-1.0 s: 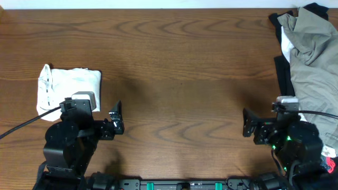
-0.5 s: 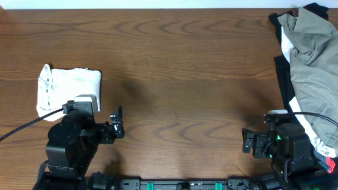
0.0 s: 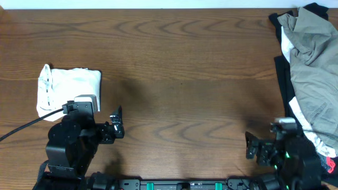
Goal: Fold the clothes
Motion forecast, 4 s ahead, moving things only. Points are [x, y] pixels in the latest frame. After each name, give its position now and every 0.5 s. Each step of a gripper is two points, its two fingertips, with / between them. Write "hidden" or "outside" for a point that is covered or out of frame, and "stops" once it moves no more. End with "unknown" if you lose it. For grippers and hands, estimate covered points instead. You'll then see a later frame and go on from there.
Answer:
robot's left gripper: [88, 107]/[120, 107] [88, 107]/[120, 107] [89, 107]/[120, 107] [89, 107]/[120, 107] [88, 107]/[120, 107] [85, 113]/[117, 114] [96, 114]/[124, 115] [89, 109]/[117, 105] [87, 109]/[115, 105]
robot's right gripper: [246, 132]/[277, 132] [253, 122]/[285, 121] [241, 105]/[272, 102] [239, 108]/[269, 103] stops

